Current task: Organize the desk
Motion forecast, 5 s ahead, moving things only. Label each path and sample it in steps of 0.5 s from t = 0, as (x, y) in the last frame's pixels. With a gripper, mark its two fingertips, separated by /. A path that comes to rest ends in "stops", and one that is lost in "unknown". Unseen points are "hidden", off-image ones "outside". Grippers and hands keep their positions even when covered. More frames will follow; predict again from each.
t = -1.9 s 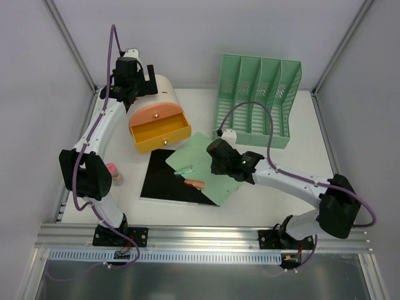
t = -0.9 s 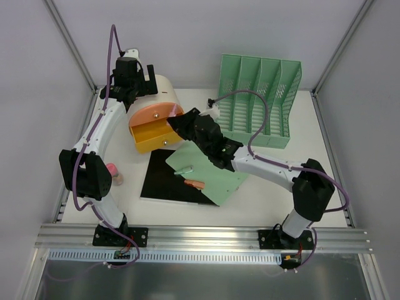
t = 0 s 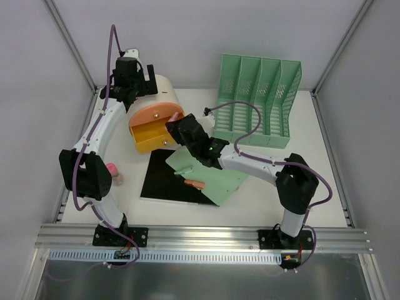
pink highlighter: (172, 120) (164, 121) stops
orange highlighter: (194, 184) (194, 184) (194, 184) (194, 184) (194, 184) (193, 184) (190, 184) (188, 184) (187, 183) (186, 183) (175, 160)
robot's right gripper: (167, 123)/(169, 126) (163, 118)/(169, 125) (184, 131)/(195, 134) (206, 178)/(216, 175) (198, 184)/(207, 179) (196, 187)/(205, 182) (192, 189)/(201, 184) (192, 191)/(200, 185) (191, 189)/(197, 185) (193, 190)/(197, 187) (186, 166)/(190, 163)

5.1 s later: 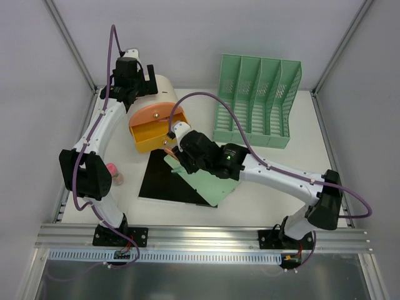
orange highlighter: (172, 154) (160, 137) (152, 133) (151, 131) hidden (157, 124) stops
robot's right gripper: (182, 162)/(187, 158) (169, 131)/(173, 127) (164, 139)/(167, 135) (161, 134)/(164, 130) (159, 133)/(165, 124) (171, 144)/(179, 131) (183, 164)/(191, 153) (179, 170)/(186, 161) (177, 170)/(184, 161) (180, 173)/(186, 165) (184, 173)/(187, 169)

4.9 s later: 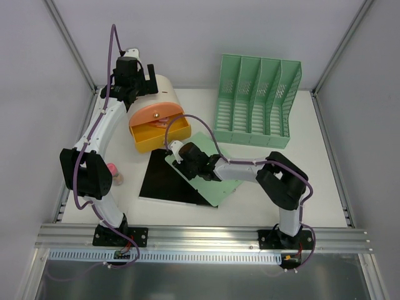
yellow drawer: (161, 134) (161, 134) (161, 134) (161, 134) (161, 134) (161, 134) (161, 134) (161, 134) (160, 132) (158, 127) (156, 125)
robot's right gripper: (183, 172)/(186, 168) (186, 165)/(189, 161) (168, 131)/(171, 126) (163, 131)/(166, 126) (160, 132)/(163, 126) (160, 130)/(167, 120) (174, 136)/(184, 129) (165, 150)/(175, 145) (158, 143)/(169, 138) (155, 127)/(167, 123) (153, 124)/(164, 120)

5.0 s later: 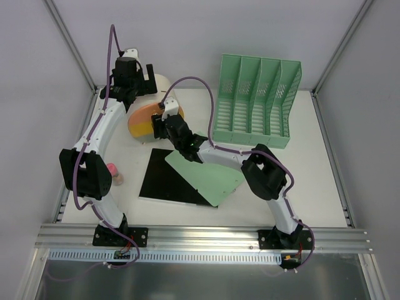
robot's right gripper: (153, 124)/(164, 120) (164, 141)/(175, 138) (159, 134)/(168, 134) (159, 140)/(166, 142) (158, 138)/(164, 141) (157, 137)/(163, 140) (157, 135)/(163, 138) (157, 134)/(163, 136) (158, 135)/(162, 137) (160, 137)/(163, 138) (163, 144)/(166, 145)

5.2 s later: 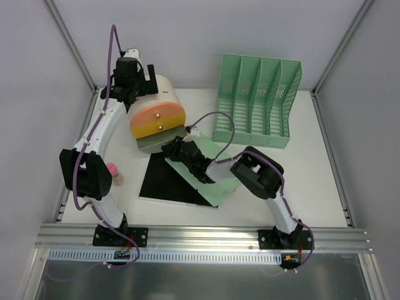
robot's left gripper: (133, 89)/(154, 86) (133, 89)/(154, 86) (133, 89)/(154, 86) (133, 89)/(155, 86) (128, 91)/(150, 88) (105, 96)/(130, 87) (97, 157)/(119, 141) (102, 175)/(121, 158) (101, 179)/(118, 162) (101, 177)/(116, 159) (109, 173)/(116, 164)
robot's right gripper: (163, 147)/(166, 148) (166, 156)/(169, 156) (167, 158)/(171, 158) (168, 164)/(180, 163) (173, 162)/(186, 160) (180, 161)/(194, 157) (190, 171)/(203, 166) (197, 175)/(210, 171) (198, 177)/(211, 172) stops

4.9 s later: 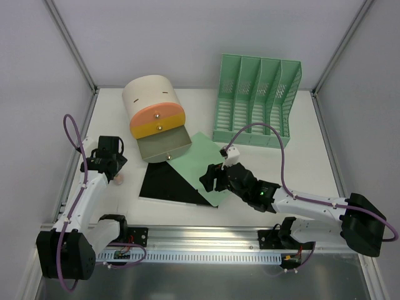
clear tube with pink cap: (114, 174) (115, 166) (128, 151) (140, 140) (146, 139) (151, 143) (168, 148) stops
robot's left gripper: (107, 174)/(117, 163) (106, 166)/(113, 158) (106, 143)/(113, 135) (131, 140)/(137, 133) (137, 139)/(144, 133) (136, 141)/(143, 135) (133, 143)/(146, 132) (129, 126)/(143, 115) (127, 87)/(144, 77) (135, 68)/(154, 63) (134, 82)/(153, 78)
robot's right gripper: (200, 178)/(213, 174) (200, 178)/(213, 174) (201, 179)/(214, 174) (203, 179)/(216, 175) (204, 180)/(217, 176) (204, 180)/(218, 176) (204, 180)/(218, 176) (204, 182)/(217, 178) (192, 173)/(206, 169) (178, 170)/(193, 165) (169, 163)/(183, 159)

